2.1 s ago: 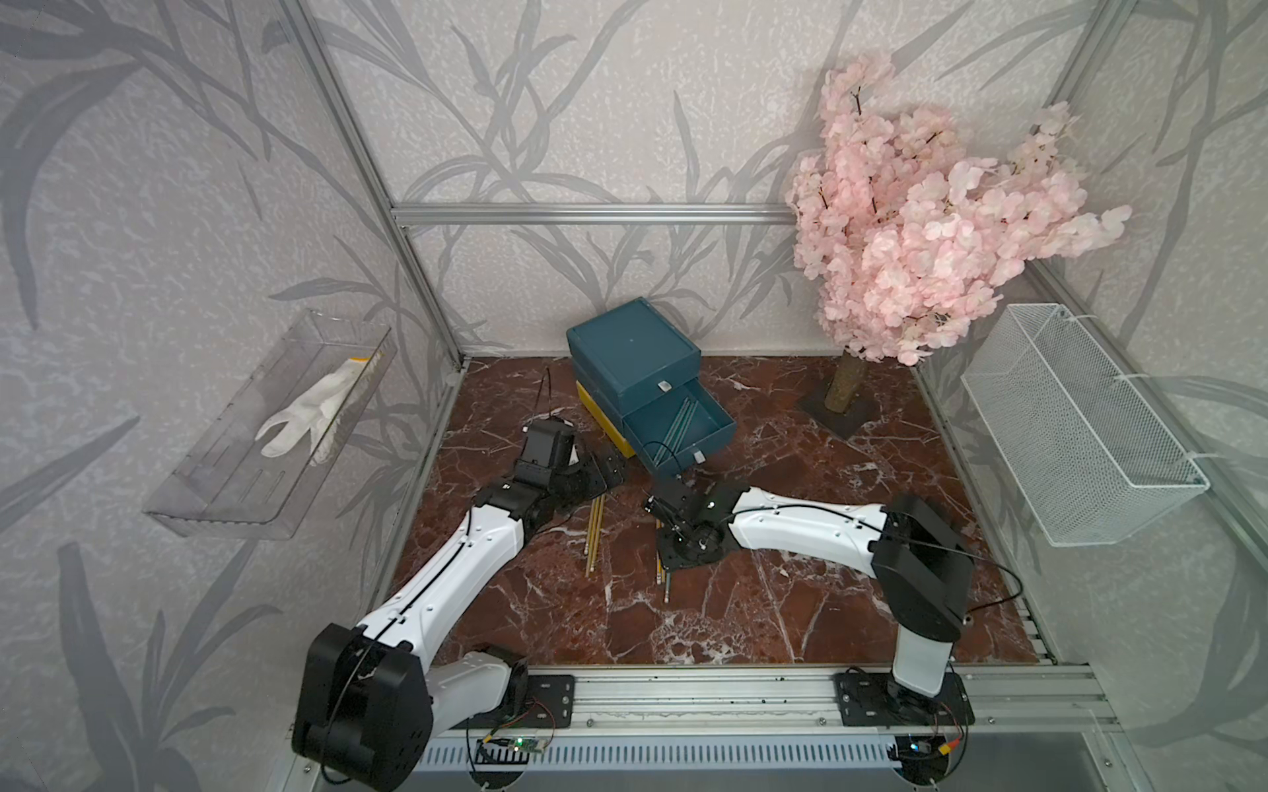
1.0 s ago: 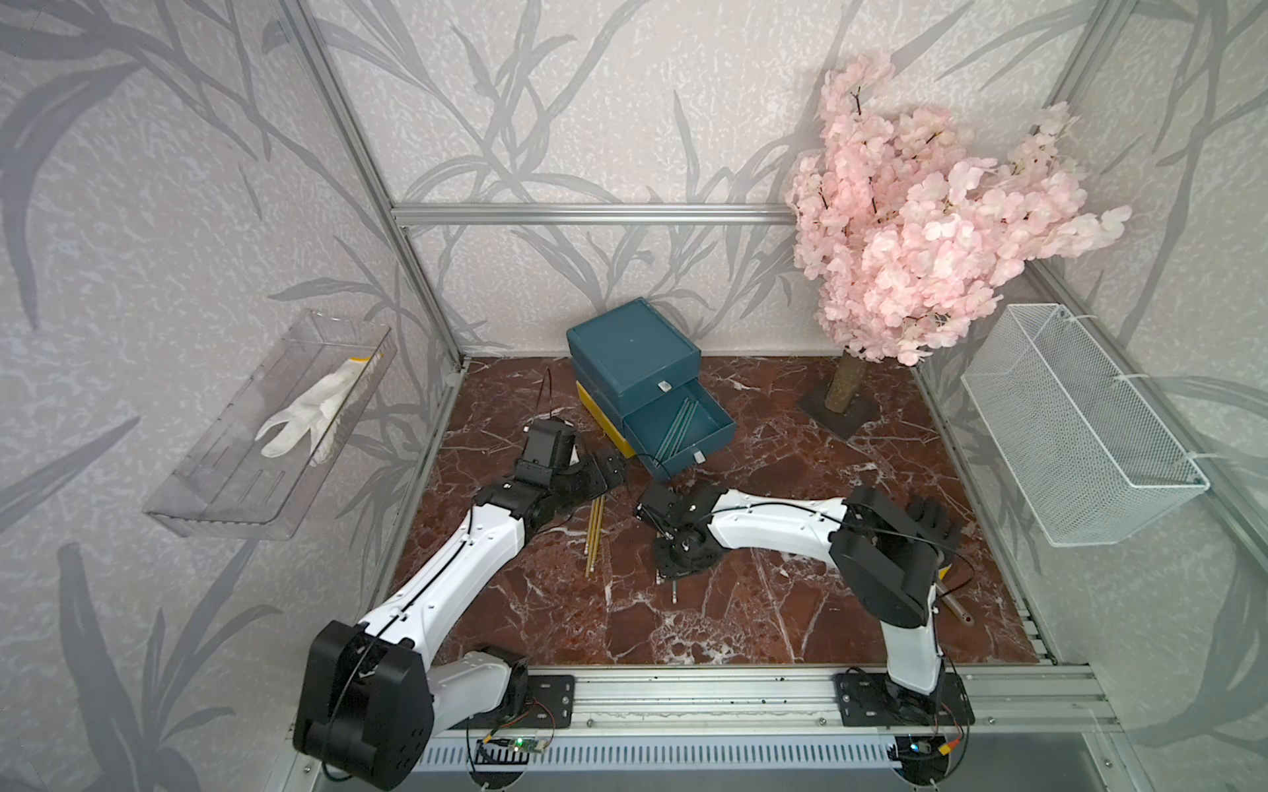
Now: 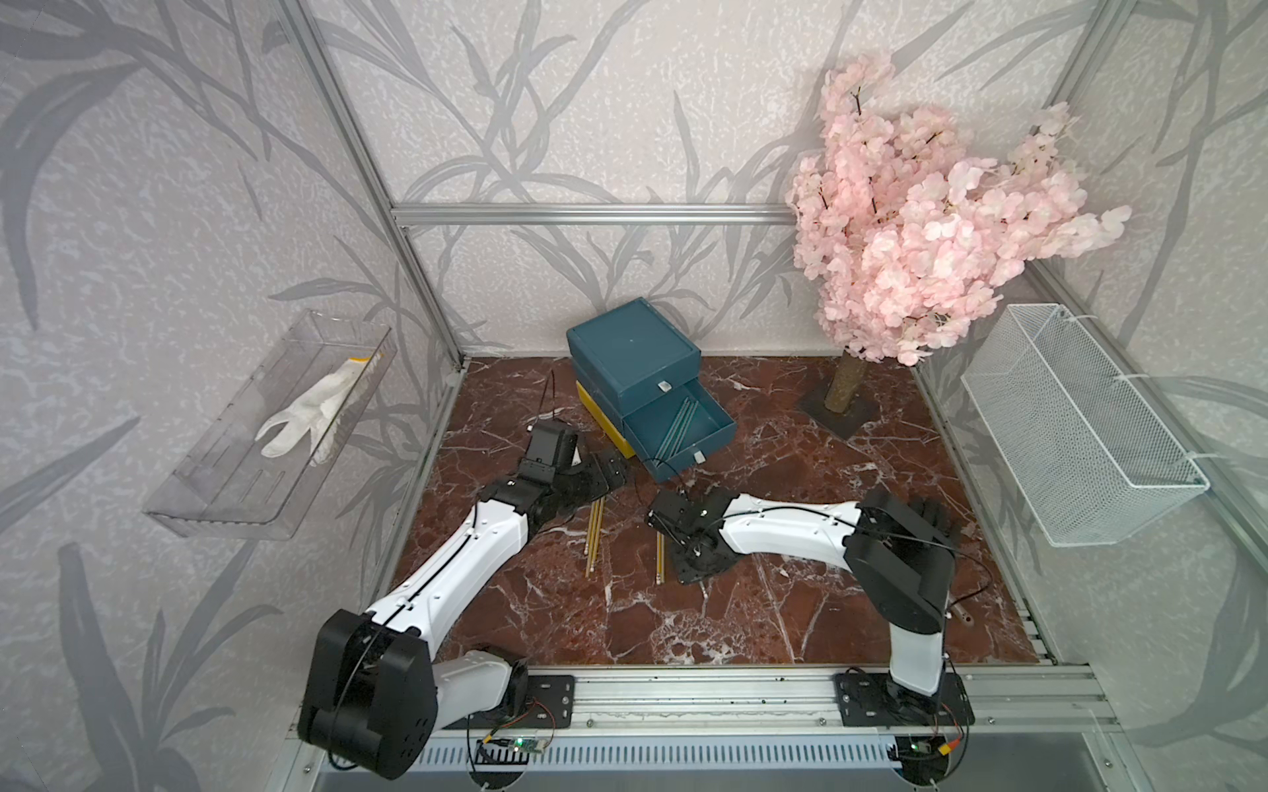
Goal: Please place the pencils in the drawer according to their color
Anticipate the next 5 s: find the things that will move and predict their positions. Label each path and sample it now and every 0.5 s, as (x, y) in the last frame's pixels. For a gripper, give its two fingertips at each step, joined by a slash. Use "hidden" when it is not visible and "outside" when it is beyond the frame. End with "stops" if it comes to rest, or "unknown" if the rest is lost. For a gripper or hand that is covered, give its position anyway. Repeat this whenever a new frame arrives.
green pencil: (699, 560) (711, 544) (715, 524) (649, 490) (631, 463) (612, 463) stops
robot's left gripper: (588, 490)/(628, 467) (590, 477)/(630, 453) (594, 472)/(634, 448) (595, 462)/(635, 439) (573, 468)/(615, 443) (546, 488)/(578, 452) (553, 477)/(563, 435) (566, 463)/(571, 430) (572, 475)/(576, 448) (569, 479)/(570, 464) (567, 474)/(569, 459)
robot's right gripper: (697, 570)/(700, 570) (714, 575)/(717, 575) (720, 537)/(722, 538) (695, 452)/(696, 453) (675, 474)/(692, 479) (663, 500)/(685, 501) (676, 520)/(699, 521) (691, 517)/(713, 520) (700, 509)/(721, 513) (709, 507)/(729, 512) (711, 504)/(731, 509)

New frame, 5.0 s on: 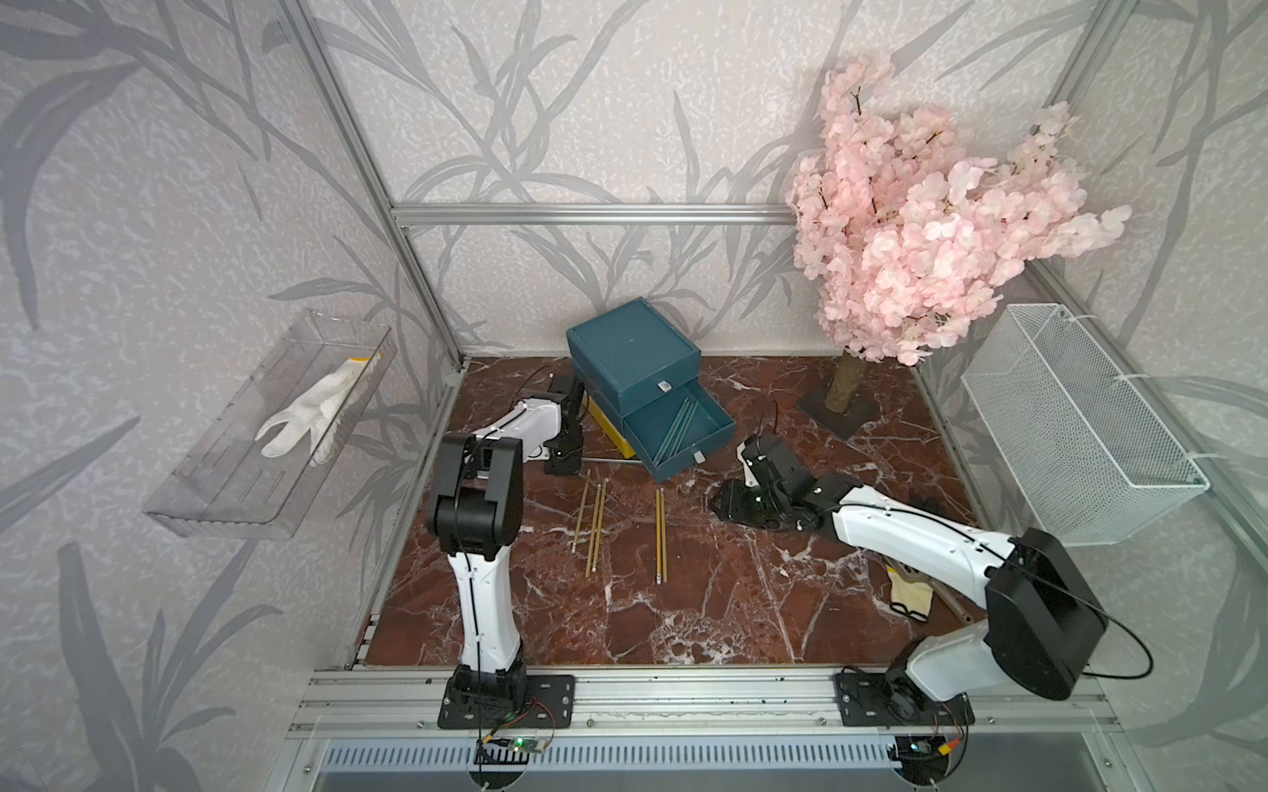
green pencil: (604, 463) (605, 462) (606, 461) (607, 461) (609, 463) (612, 465) (616, 470) (619, 487) (616, 504) (611, 496) (632, 482)
robot's left gripper: (567, 474)/(569, 460) (565, 470)/(567, 450) (564, 466)/(566, 447) (570, 463)/(573, 446) (572, 466)/(574, 454) (573, 464)/(574, 462) (577, 466)/(578, 464) (581, 471)/(581, 469) (576, 486)/(577, 484) (580, 454)/(582, 453) (615, 430)/(617, 429)
robot's right gripper: (711, 504)/(731, 509) (713, 506)/(733, 511) (715, 504)/(735, 509) (715, 501)/(735, 507) (719, 500)/(738, 505) (725, 497)/(744, 503) (727, 498)/(746, 504) (724, 501)/(743, 507) (722, 500)/(741, 507) (669, 490)/(687, 492) (633, 489)/(649, 493)

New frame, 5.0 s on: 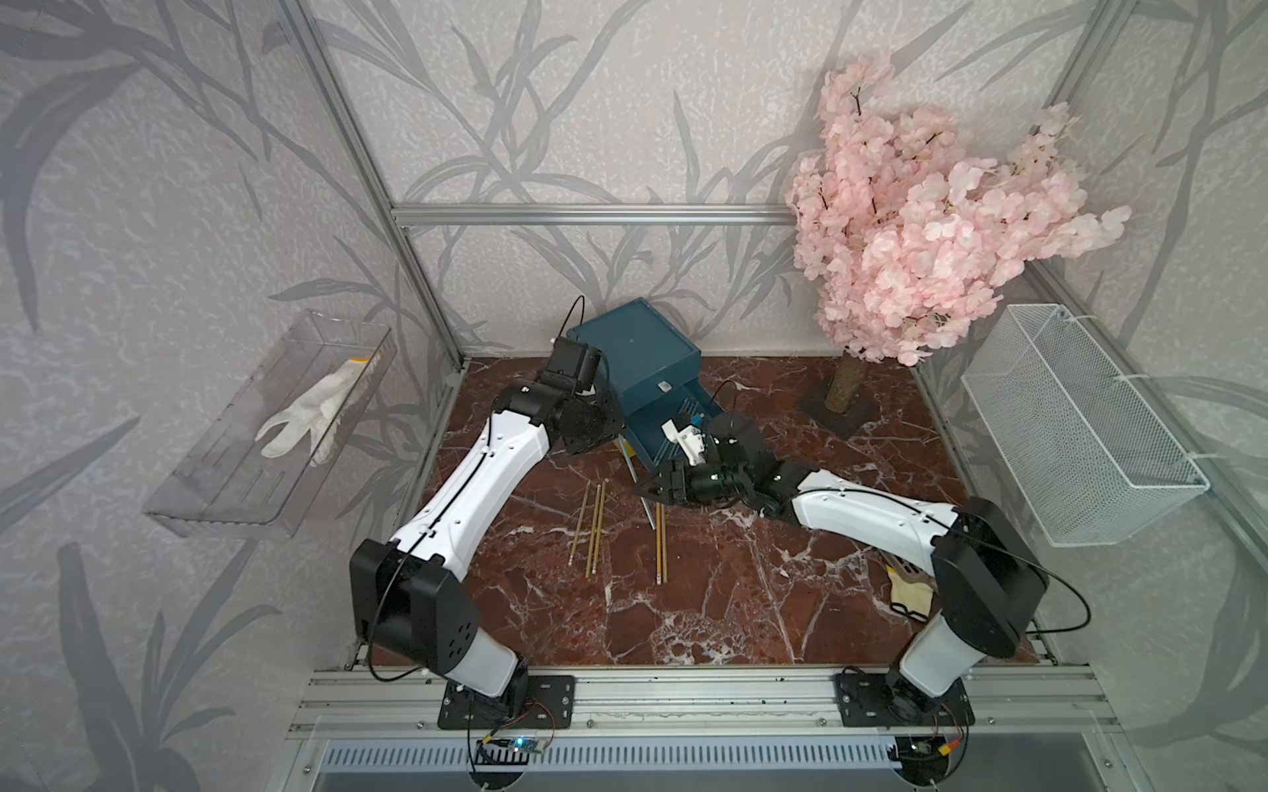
green pencil: (634, 481) (657, 460) (681, 438) (680, 422) (673, 423) (668, 422) (666, 422) (666, 422) hidden hidden hidden
teal drawer: (674, 426) (674, 426) (674, 426) (674, 426) (674, 426) (674, 426) (674, 426) (661, 412) (640, 390) stops
robot's left gripper: (617, 430)/(619, 429) (626, 423)/(644, 415) (597, 355)/(646, 334) (584, 359)/(632, 338) (584, 364)/(632, 343) (573, 351)/(619, 328) (565, 342)/(610, 322) (574, 365)/(617, 348) (583, 366)/(625, 348) stops
robot's right gripper: (633, 489)/(649, 492) (637, 482)/(639, 482) (669, 451)/(671, 453) (668, 425)/(670, 427) (660, 409)/(672, 428) (674, 409)/(688, 428) (709, 467)/(711, 469) (682, 441)/(683, 442) (657, 410)/(658, 411) (667, 428)/(677, 443) (669, 413)/(680, 431)

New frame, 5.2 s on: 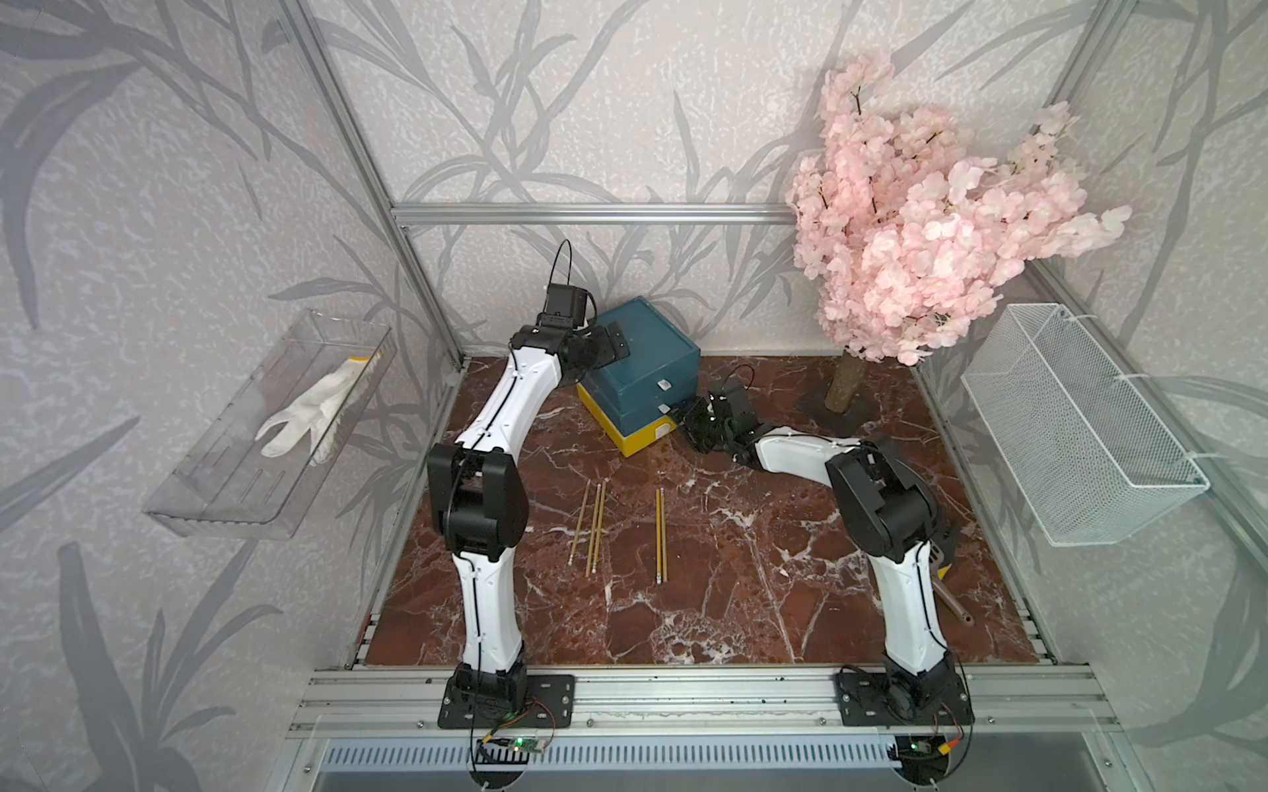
yellow drawer: (634, 410) (634, 410) (634, 410) (641, 416) (658, 434) (667, 446) (665, 452) (665, 460) stops
teal drawer cabinet: (634, 370) (634, 370) (634, 370) (634, 370) (634, 370) (634, 370) (632, 374) (624, 382) (617, 387) stops
yellow pencil: (658, 537) (658, 537) (658, 537) (658, 537) (659, 540) (662, 545) (664, 550) (664, 557) stops
robot's left gripper: (587, 366)/(628, 347) (588, 366)/(629, 347) (588, 367)/(629, 348) (589, 367)/(629, 347) (590, 367)/(630, 347) (589, 367)/(629, 347) (581, 395)/(624, 376) (565, 443)/(610, 422) (555, 443)/(601, 421) (570, 401)/(614, 380) (541, 458)/(592, 441)
robot's right gripper: (666, 409)/(677, 427) (670, 427)/(682, 445) (663, 421)/(675, 438) (665, 428)/(676, 445) (687, 456)/(698, 473) (698, 472)/(711, 492) (697, 461)/(712, 478) (699, 473)/(718, 485) (693, 498)/(712, 510) (686, 489)/(705, 501) (685, 487)/(704, 499)

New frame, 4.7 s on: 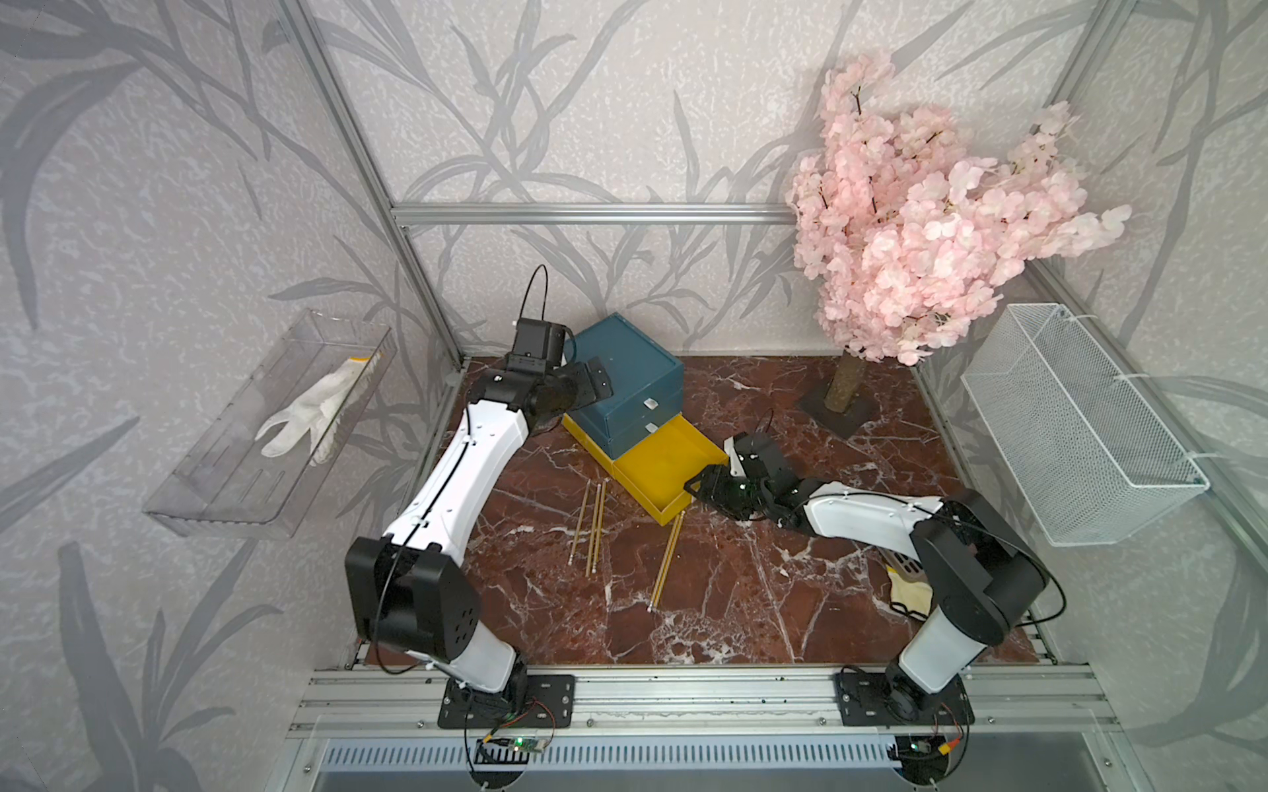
yellow pencil: (578, 523) (578, 523) (577, 522) (575, 522) (573, 521) (570, 520) (571, 519) (581, 522) (590, 524) (605, 519) (634, 506)
robot's left gripper: (562, 400)/(608, 381) (537, 509)/(588, 491) (543, 564)/(578, 550) (550, 567)/(579, 555) (553, 565)/(572, 558) (559, 563)/(567, 560) (562, 562)/(565, 561) (565, 544)/(568, 543) (588, 550)/(591, 549) (607, 576)/(610, 576) (635, 557)/(638, 557)
robot's right gripper: (685, 486)/(703, 498) (689, 489)/(707, 501) (695, 485)/(713, 497) (697, 487)/(715, 499) (699, 484)/(716, 496) (701, 484)/(719, 496) (702, 483)/(720, 496) (702, 483)/(720, 496) (711, 475)/(728, 489) stops

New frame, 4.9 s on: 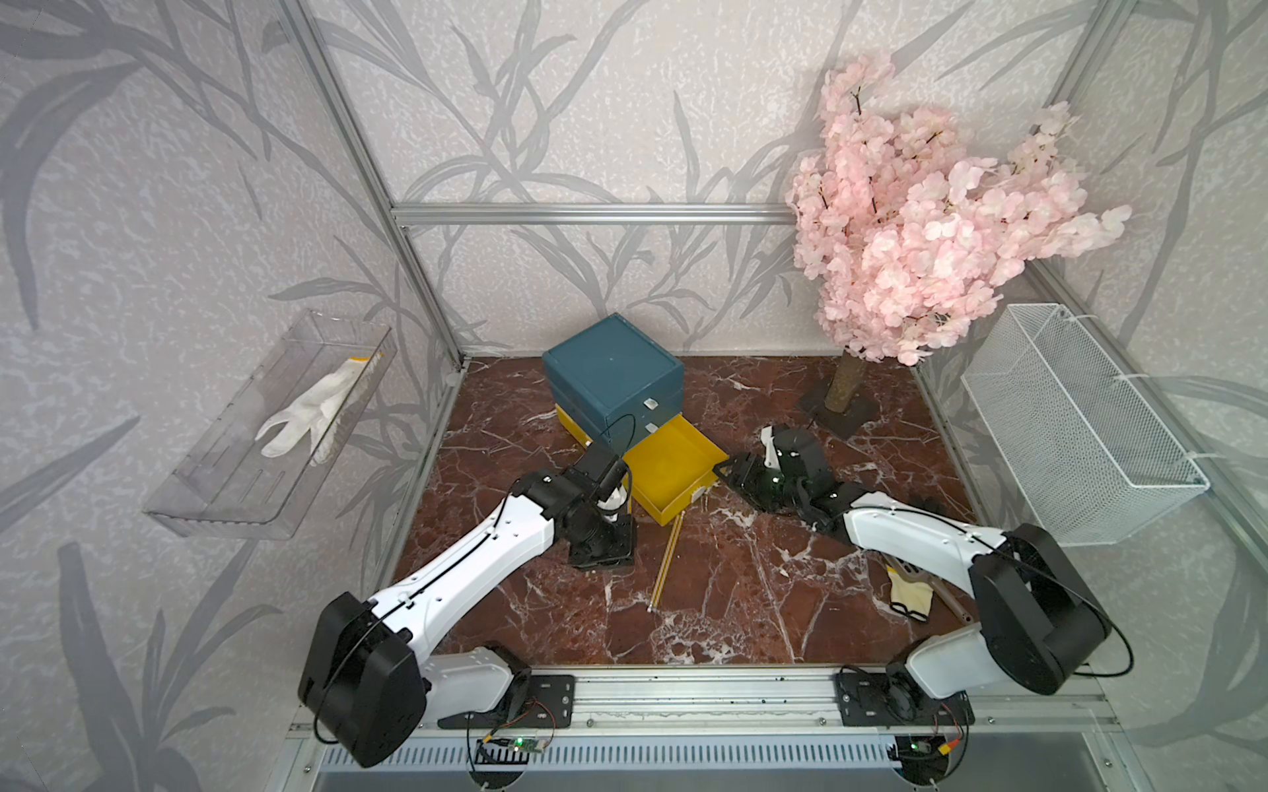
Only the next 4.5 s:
yellow pencil: (630, 513) (650, 481) stops
robot's left gripper: (630, 565)/(633, 564) (663, 523)/(665, 523) (661, 487)/(669, 486) (645, 488)/(681, 482) (578, 527)/(622, 514) (569, 514)/(596, 503) (573, 507)/(596, 497) (577, 514)/(598, 505) stops

